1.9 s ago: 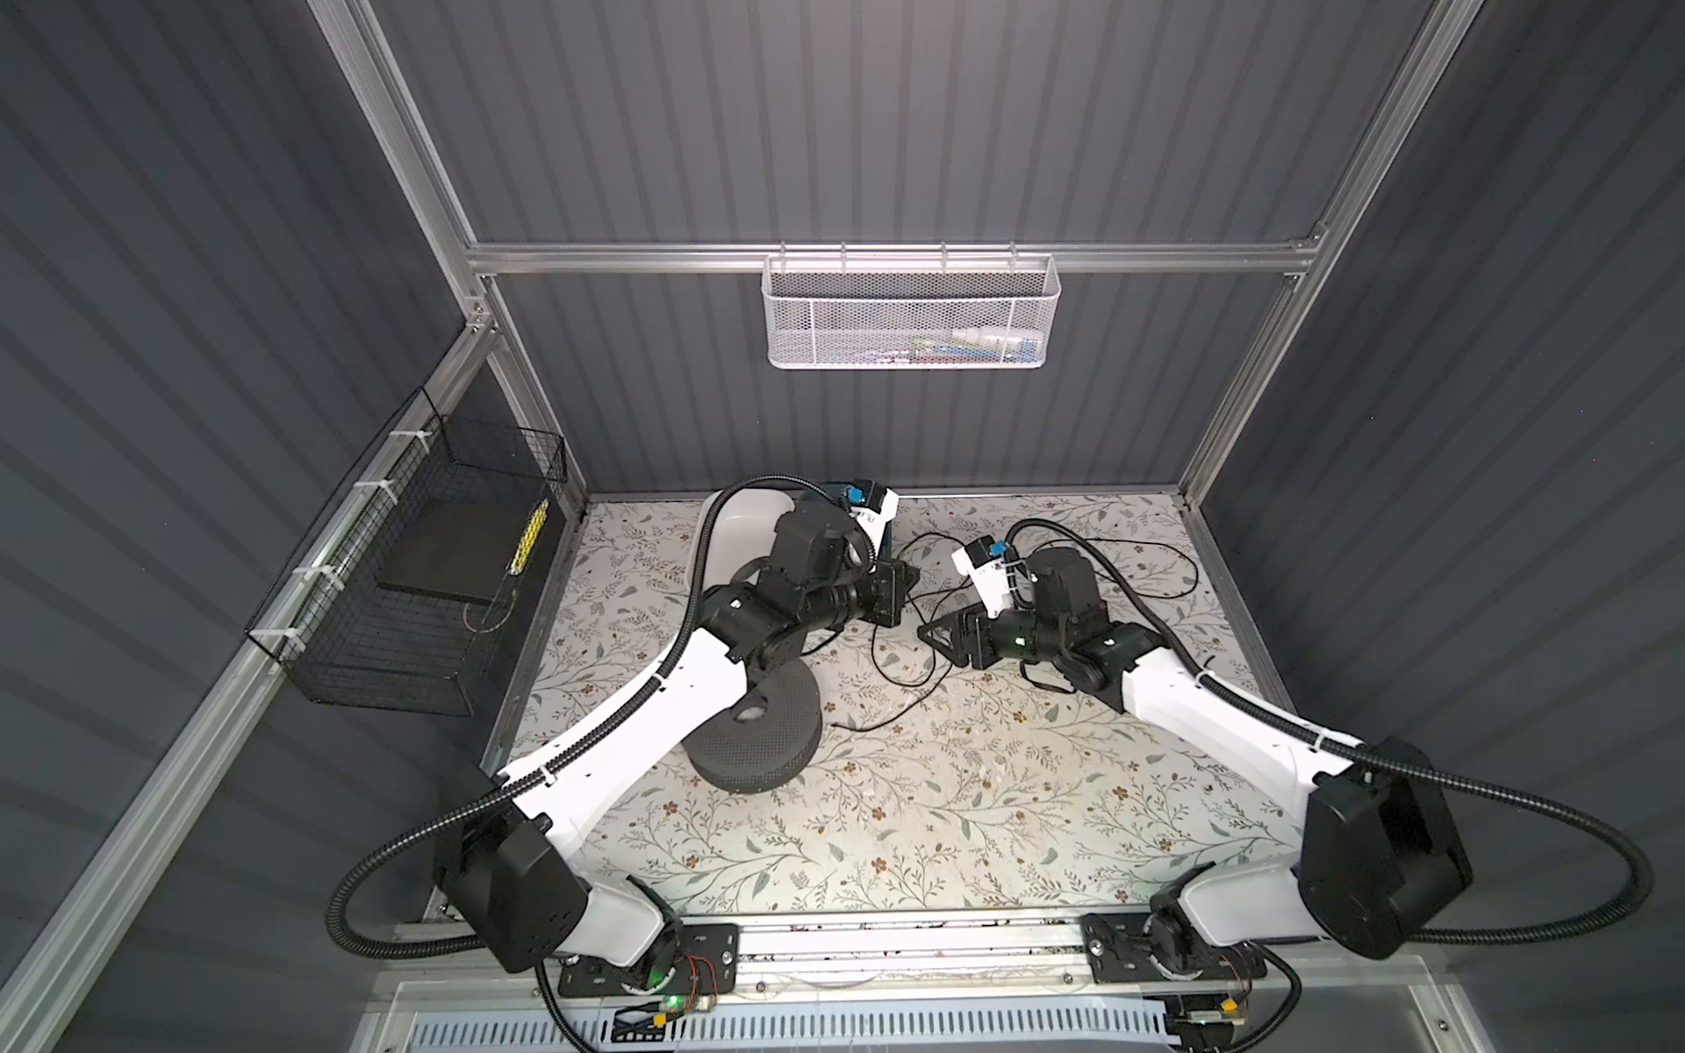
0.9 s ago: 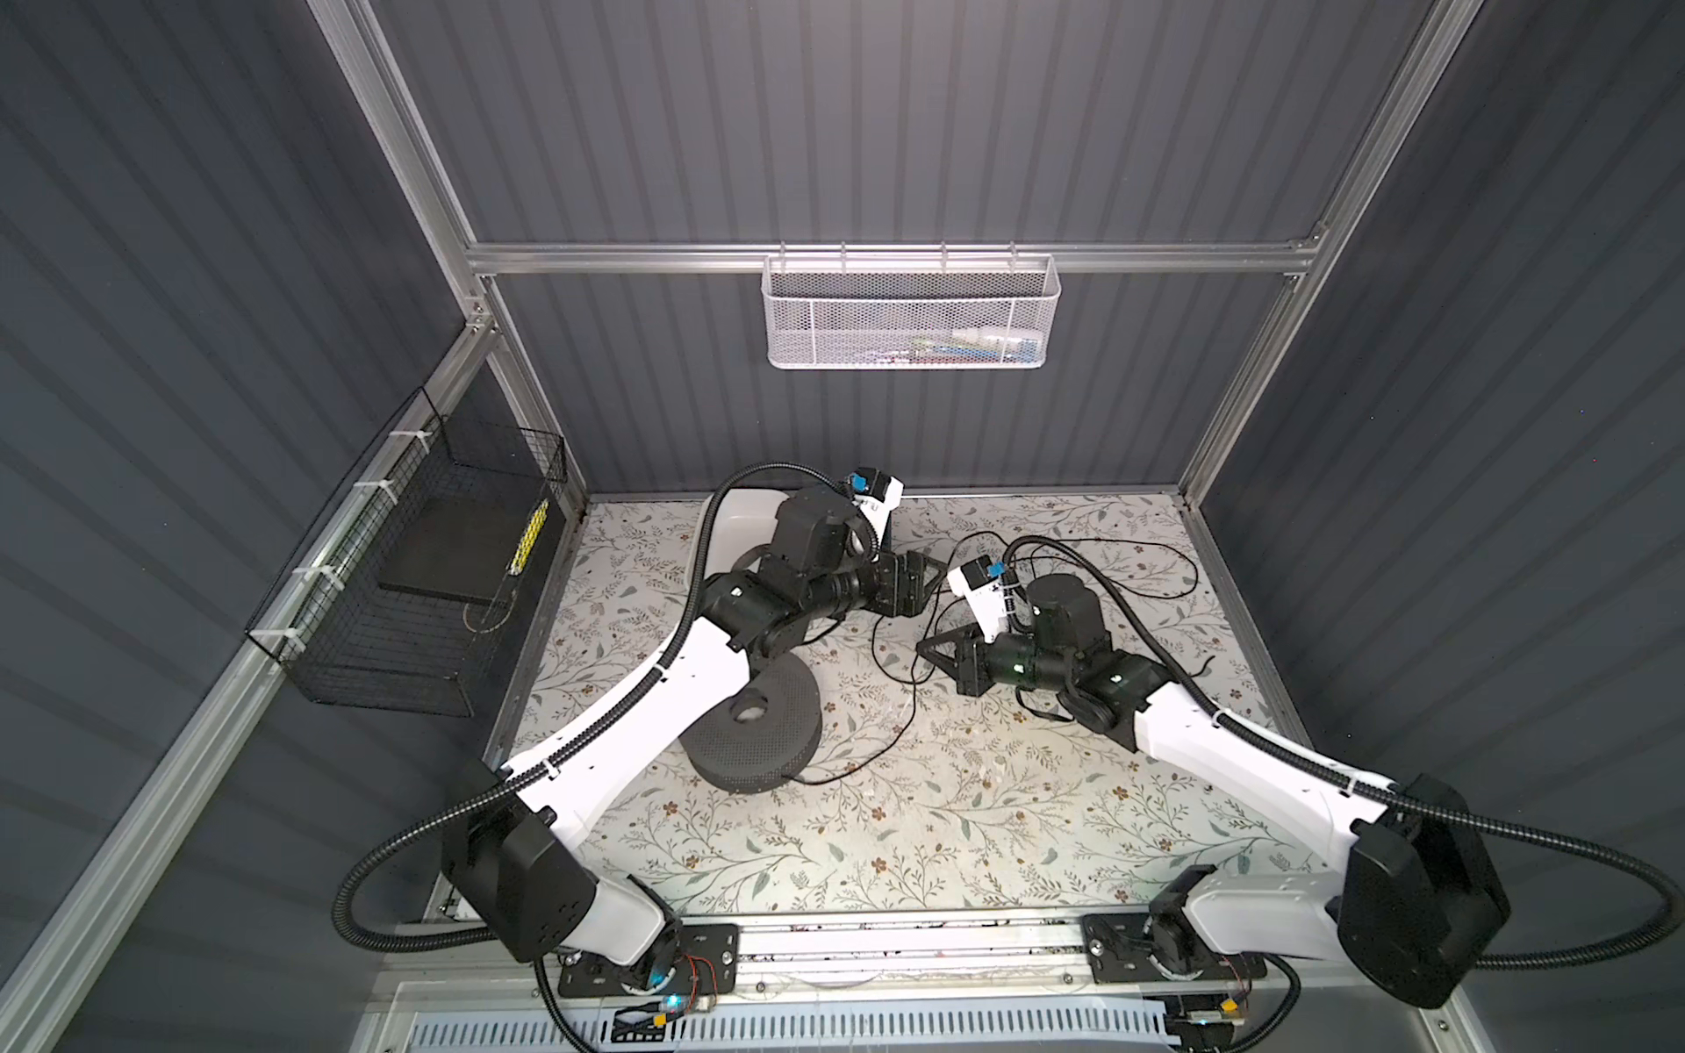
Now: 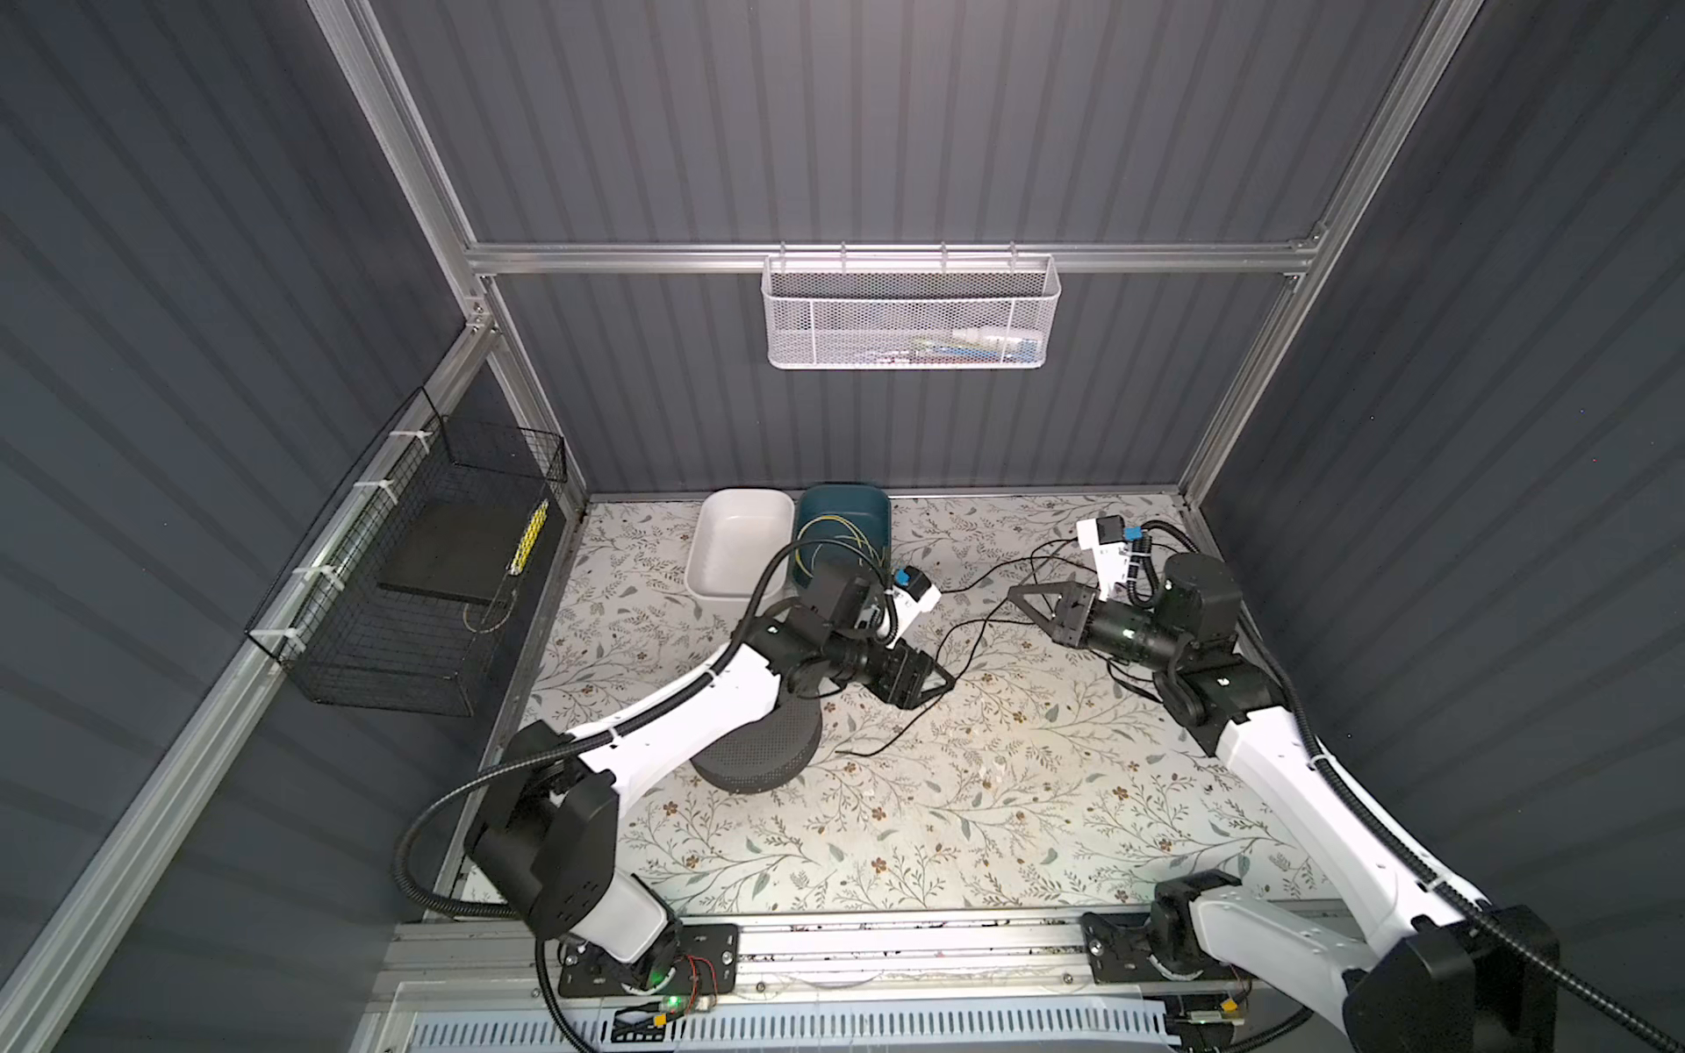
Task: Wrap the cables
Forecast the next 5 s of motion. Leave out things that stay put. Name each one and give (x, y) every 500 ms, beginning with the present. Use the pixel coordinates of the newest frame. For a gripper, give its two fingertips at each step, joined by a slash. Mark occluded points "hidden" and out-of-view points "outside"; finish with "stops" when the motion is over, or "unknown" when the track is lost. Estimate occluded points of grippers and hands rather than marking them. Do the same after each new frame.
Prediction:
robot's left gripper: (921, 662)/(952, 684) (928, 714)/(941, 724) (923, 718)/(947, 735) (952, 722)/(976, 733) (953, 711)/(954, 711) (960, 646)/(961, 647) (968, 653)/(969, 653) (912, 615)/(913, 616) (918, 616)/(919, 616) (927, 590)/(929, 590) (933, 619)/(934, 620)
robot's right gripper: (1011, 593)/(1011, 593) (1024, 590)/(1024, 590) (1024, 592)/(1024, 593) (1026, 592)/(1026, 592) (1041, 584)/(1047, 591) (1067, 615)/(1082, 647) (1022, 607)/(1035, 640) (1065, 602)/(1073, 646) (1040, 617)/(1046, 662) (1008, 598)/(1011, 634) (959, 571)/(968, 591)

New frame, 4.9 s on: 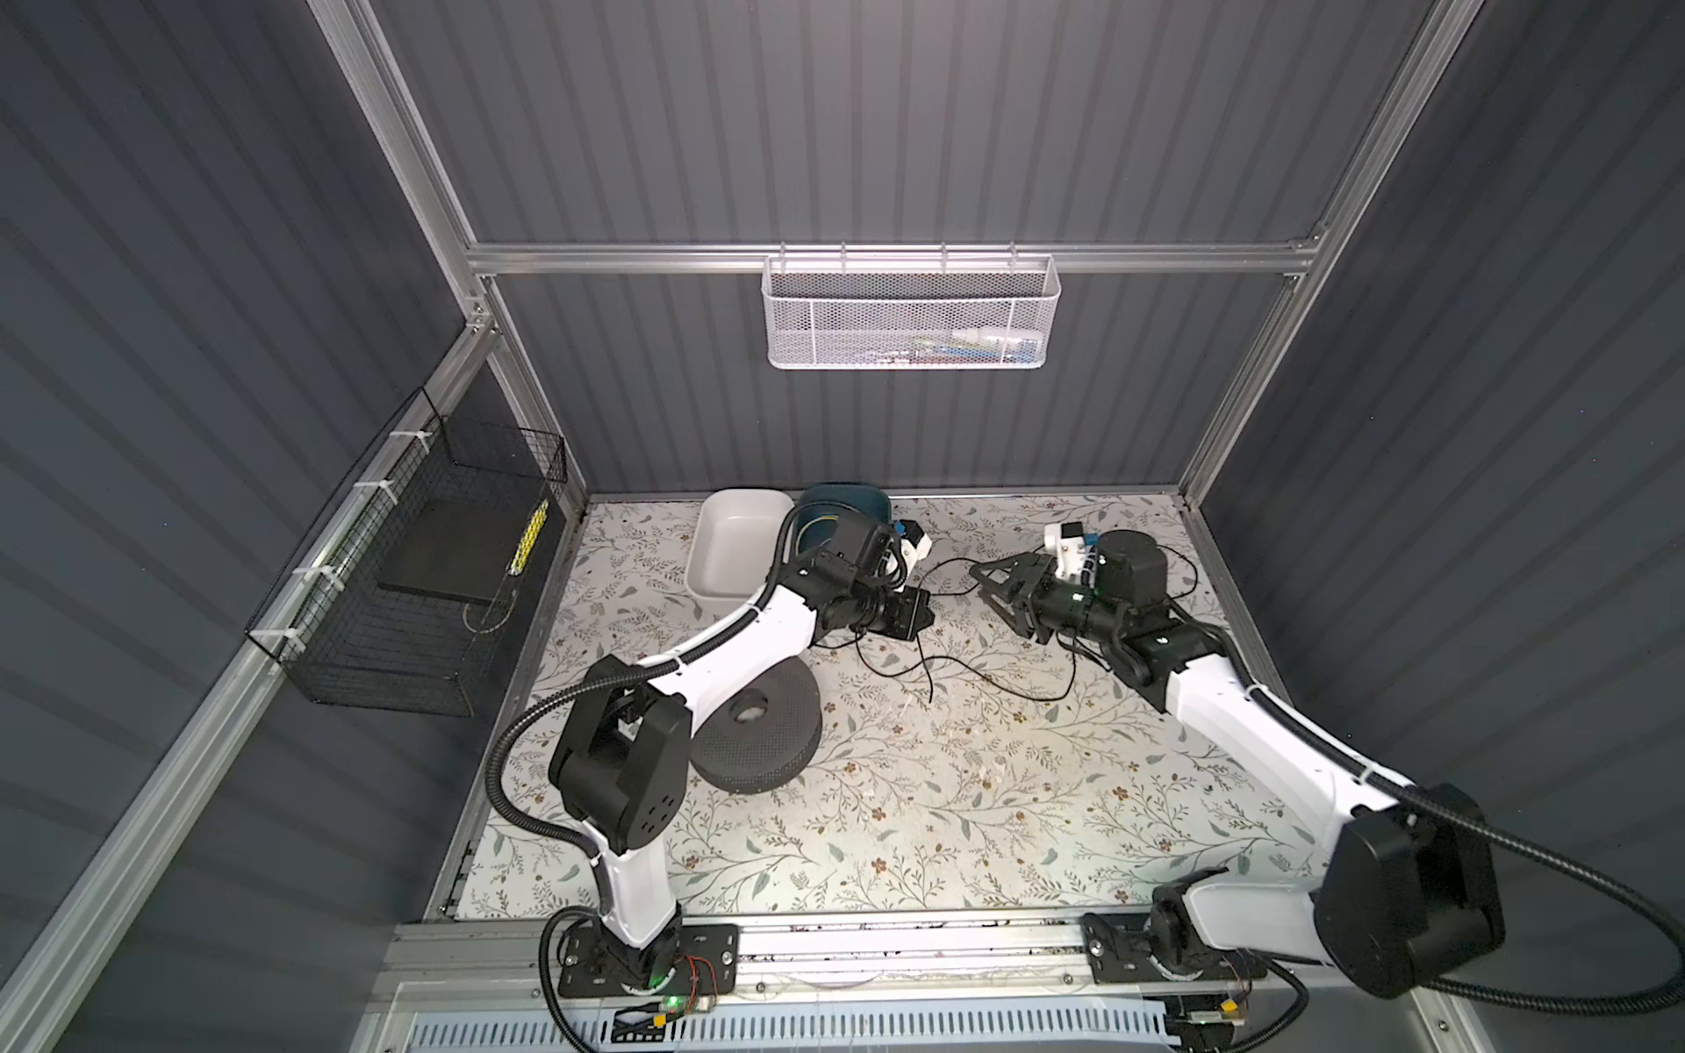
robot's left gripper: (933, 619)/(933, 619) (938, 621)/(939, 621) (940, 623)/(941, 623) (944, 635)/(944, 635) (922, 658)/(943, 670) (929, 652)/(943, 660) (945, 659)/(951, 662) (947, 660)/(948, 660) (958, 660)/(959, 660) (957, 662)/(958, 663) (849, 629)/(893, 643)
robot's right gripper: (971, 570)/(979, 591) (938, 564)/(947, 582) (937, 567)/(945, 583) (921, 577)/(921, 578) (944, 569)/(944, 571) (963, 571)/(963, 572) (970, 561)/(970, 562) (967, 567)/(974, 589) (954, 607)/(960, 615) (955, 625)/(956, 626) (966, 615)/(967, 616)

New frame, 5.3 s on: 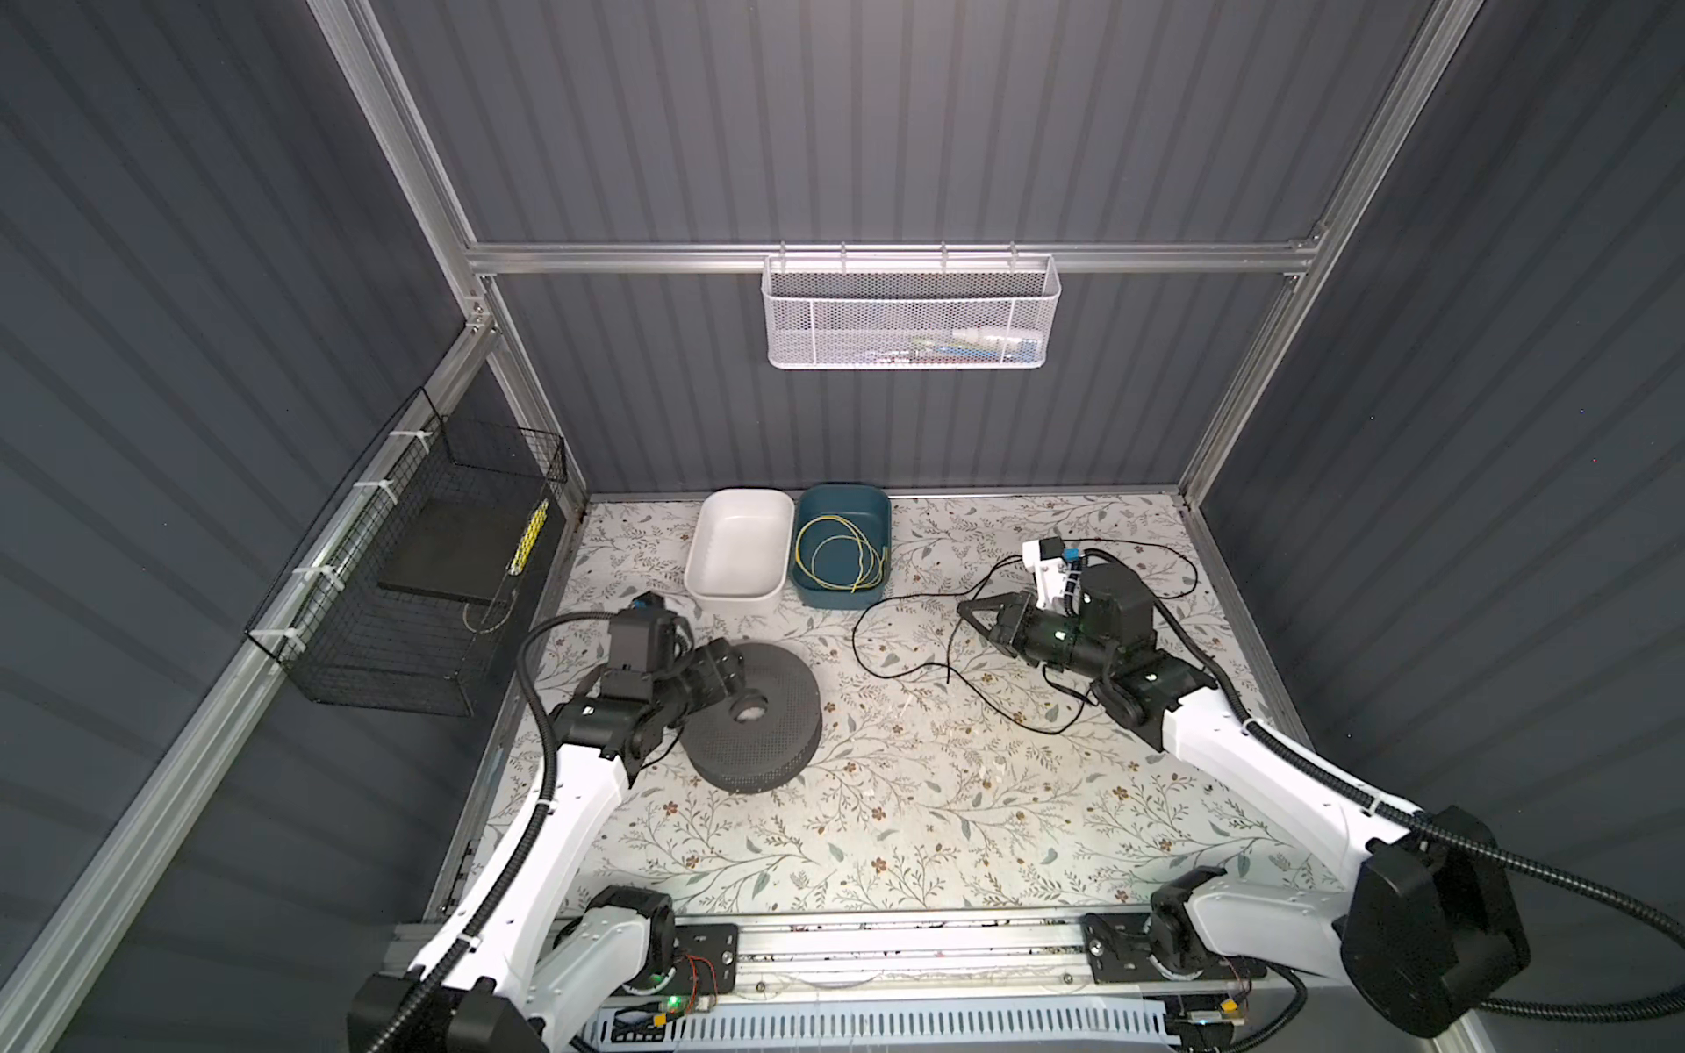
grey cable spool: (750, 716) (750, 716) (735, 706) (730, 686) (790, 689) (807, 686) (812, 684) (816, 687) (832, 684) stops
robot's left gripper: (694, 680)/(743, 658) (683, 745)/(705, 708) (712, 689)/(712, 688) (716, 663)/(718, 662) (831, 660)/(833, 660) (813, 657)/(855, 657) (759, 660)/(799, 657) (797, 682)/(811, 684) (799, 673)/(827, 682) (791, 660)/(840, 675) (790, 638)/(834, 637)
robot's right gripper: (961, 608)/(961, 608) (957, 609)/(958, 609) (951, 599)/(951, 600) (949, 594)/(950, 594) (947, 590)/(948, 590) (933, 585)/(934, 586) (843, 567)/(844, 567) (840, 572)/(841, 573) (832, 591)/(833, 592) stops

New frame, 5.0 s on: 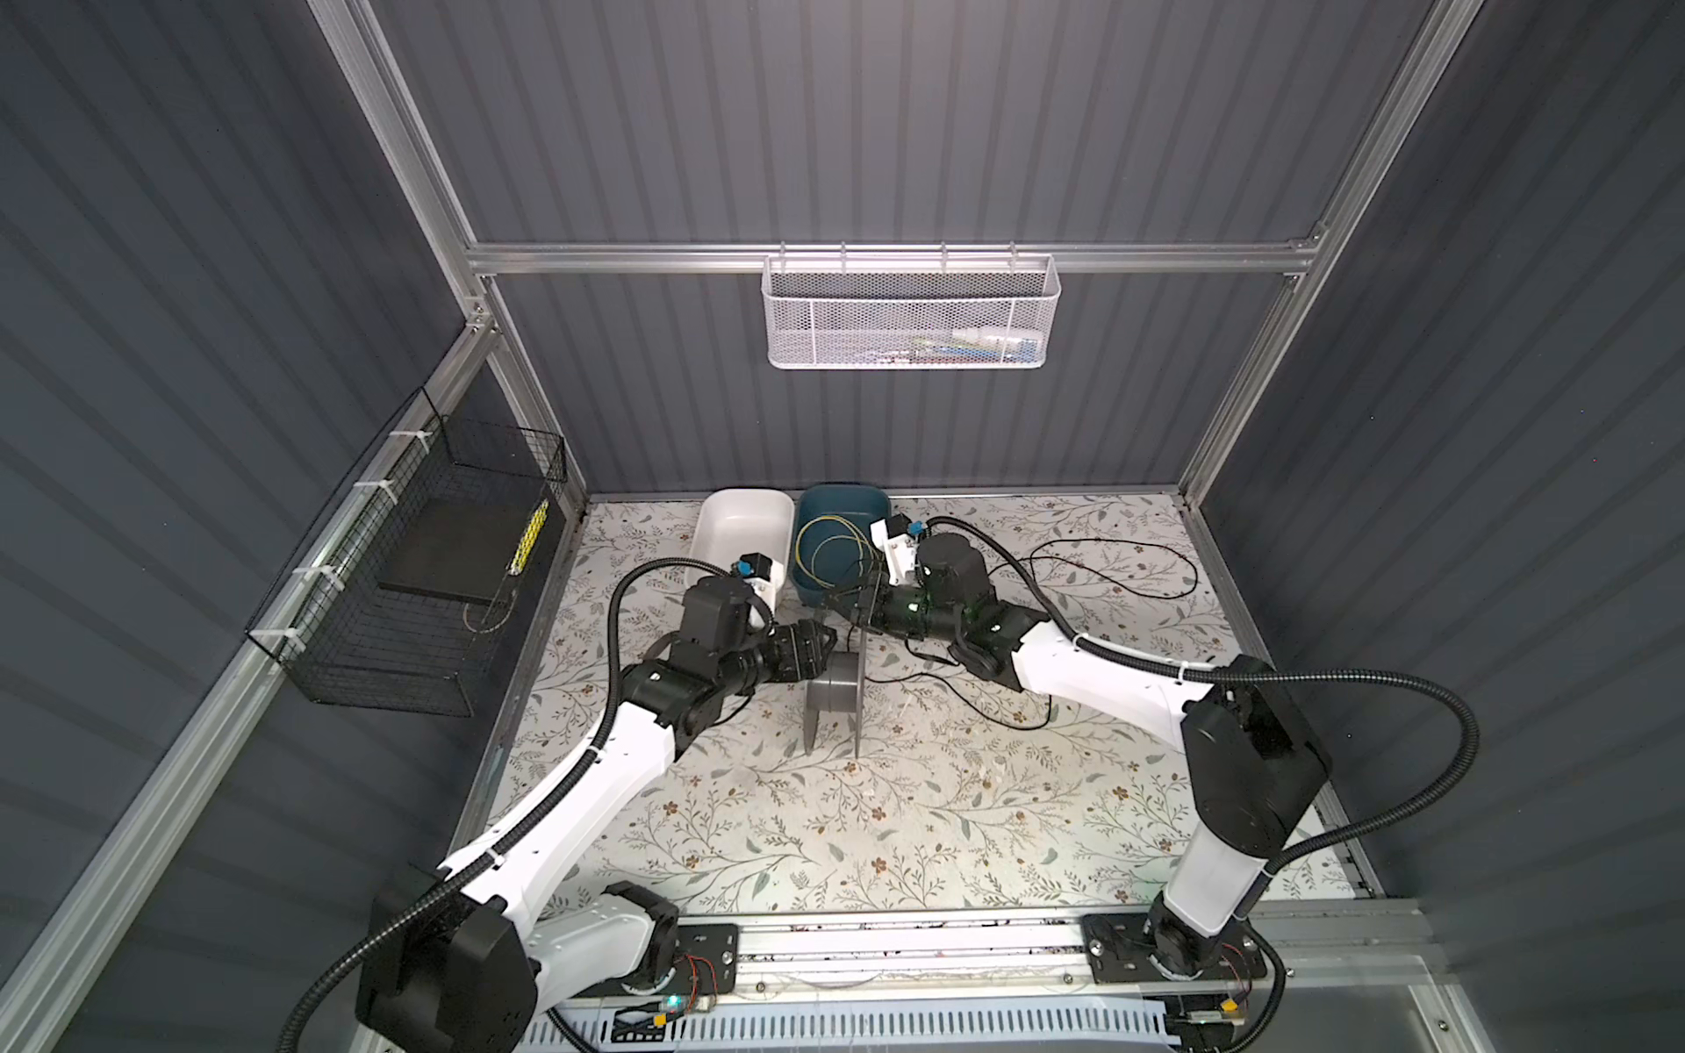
grey cable spool: (832, 684) (829, 690) (828, 699) (831, 706) (838, 708) (841, 707) (845, 706) (837, 701) (832, 703) (813, 696) (793, 658)
robot's left gripper: (791, 638)/(835, 636) (795, 639)/(823, 636) (802, 640)/(822, 638) (809, 644)/(829, 644) (831, 641)/(846, 644) (842, 633)/(846, 634) (817, 650)/(843, 657) (814, 674)/(825, 676) (812, 672)/(815, 673) (799, 665)/(801, 666) (772, 620)/(775, 622)
robot's right gripper: (823, 598)/(824, 598) (815, 601)/(816, 602) (816, 608)/(816, 608) (817, 607)/(818, 607) (836, 618)/(837, 618) (835, 617)/(836, 617) (836, 624)/(837, 625) (840, 626)/(840, 627) (826, 620)/(826, 620) (852, 604)/(871, 620) (951, 610)/(969, 652)

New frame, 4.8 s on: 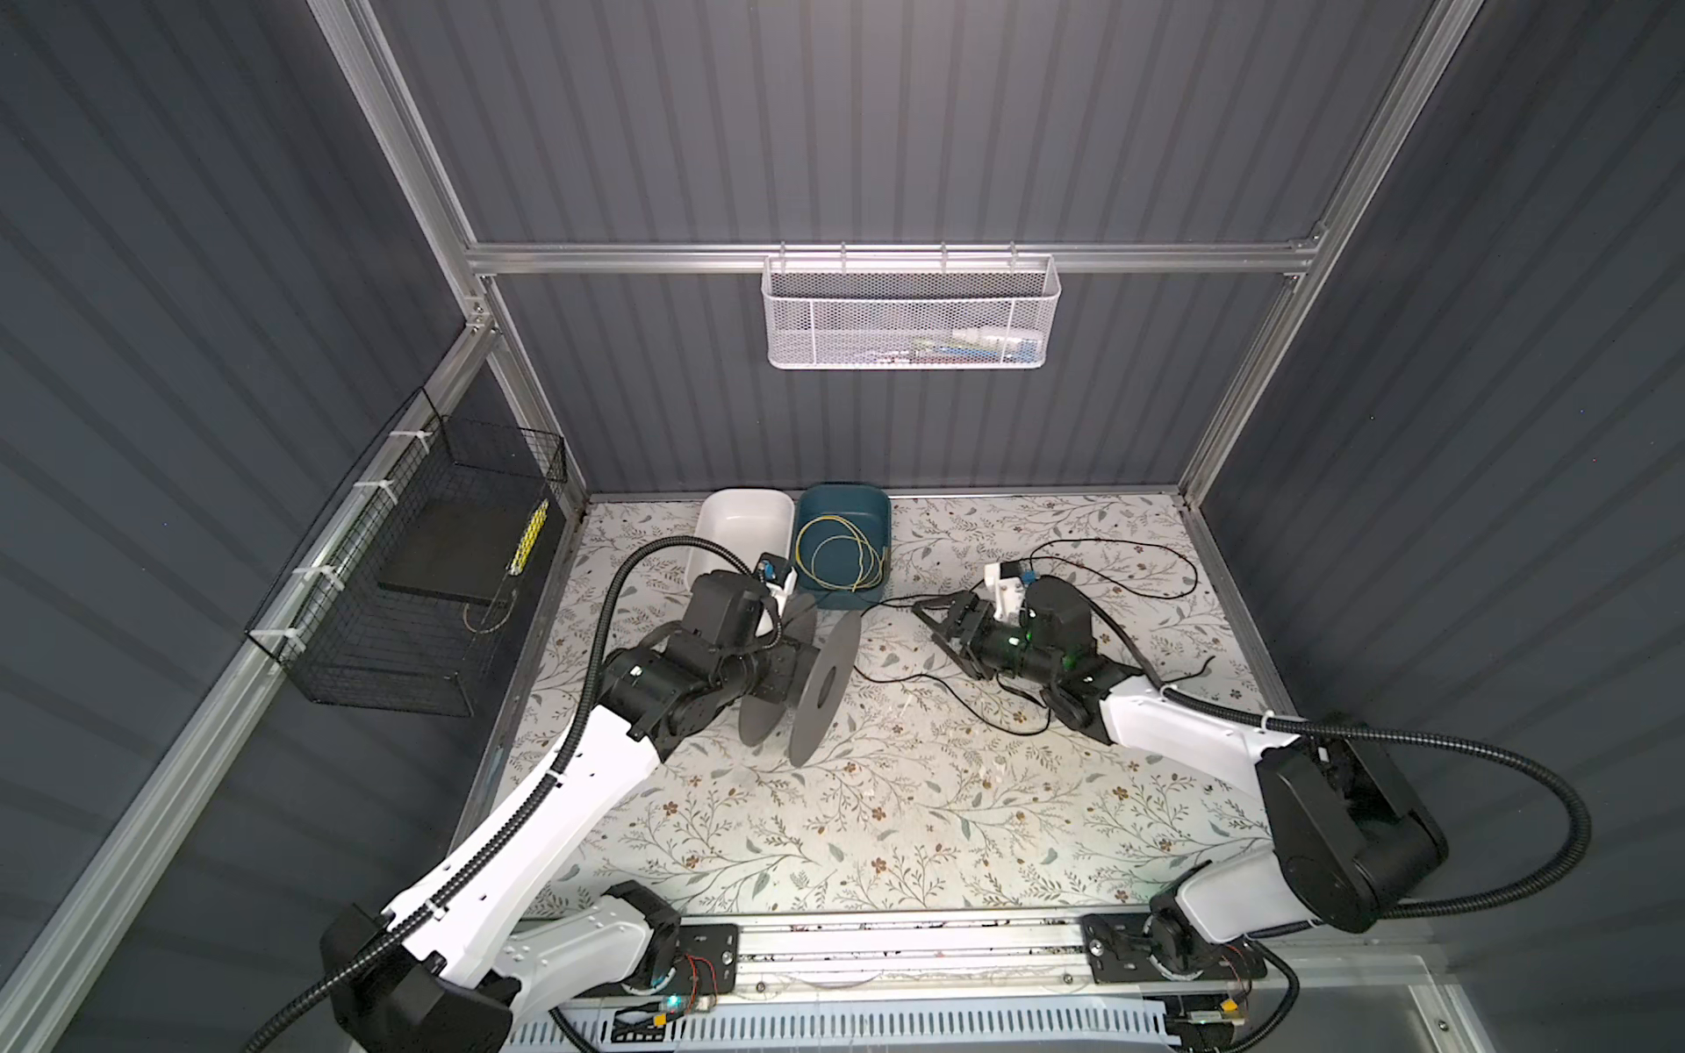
grey cable spool: (800, 677) (785, 637) (780, 628) (765, 623) (730, 629) (694, 624) (698, 609) (740, 567) (784, 506) (801, 483) (778, 518)
thin black cable: (1016, 629) (1014, 627) (1006, 617) (999, 606) (1000, 589) (1009, 572) (1022, 563) (1029, 573) (1024, 595) (1029, 601) (1047, 582)
robot's left gripper: (781, 645)/(784, 646) (767, 602)/(770, 603) (764, 607)/(767, 608) (750, 585)/(753, 586) (708, 595)/(711, 597) (664, 585)/(668, 586) (653, 581)/(657, 582) (741, 557)/(744, 559) (789, 456)/(792, 457) (781, 464)/(784, 464) (765, 495)/(768, 496)
robot's right gripper: (914, 608)/(932, 635) (953, 597)/(958, 646) (925, 592)/(918, 631) (929, 498)/(920, 519) (1013, 455)/(1004, 472) (1038, 442)/(1031, 456) (1054, 437)/(1052, 443) (1008, 483)/(1008, 484) (936, 590)/(937, 591) (942, 559)/(942, 560) (998, 464)/(998, 465)

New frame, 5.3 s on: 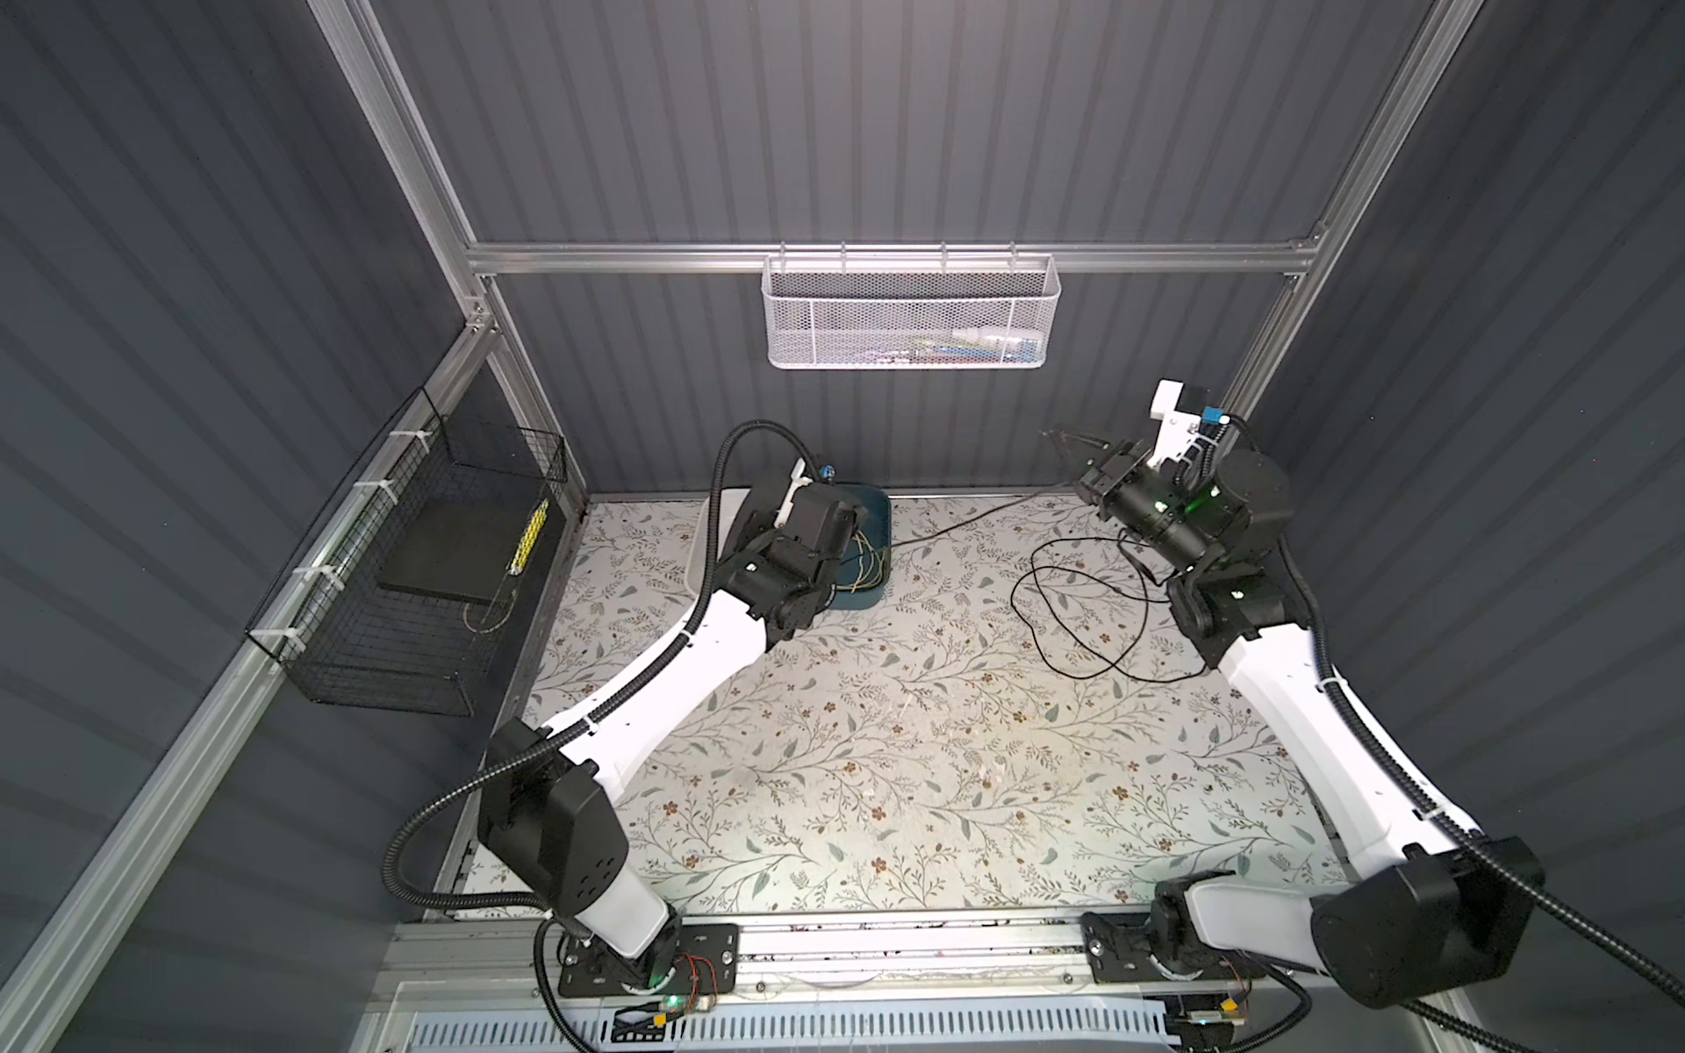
grey cable spool: (763, 540) (746, 606) (723, 670) (709, 665) (770, 619) (822, 555) (826, 507) (818, 442) (772, 480) (746, 534) (726, 586)
thin black cable: (1058, 571) (1063, 544) (1076, 532) (1073, 532) (1064, 545) (1061, 561) (1062, 567) (1048, 586) (1035, 577) (1048, 559) (1069, 541)
robot's left gripper: (766, 521)/(769, 522) (740, 568)/(743, 569) (713, 636)/(716, 637) (680, 626)/(683, 628) (752, 575)/(755, 577) (799, 514)/(802, 515) (792, 478)/(795, 480) (785, 406)/(789, 406) (747, 437)/(750, 437) (717, 461)/(720, 462) (724, 550)/(726, 551)
robot's right gripper: (1052, 428)/(1053, 429) (1096, 353)/(1096, 359) (1143, 329)/(1142, 336) (1121, 366)/(1121, 366) (1036, 435)/(1036, 436) (999, 517)/(1000, 518) (1054, 530)/(1054, 531) (981, 582)/(981, 583) (932, 504)/(933, 504) (973, 469)/(973, 470) (1059, 379)/(1060, 382)

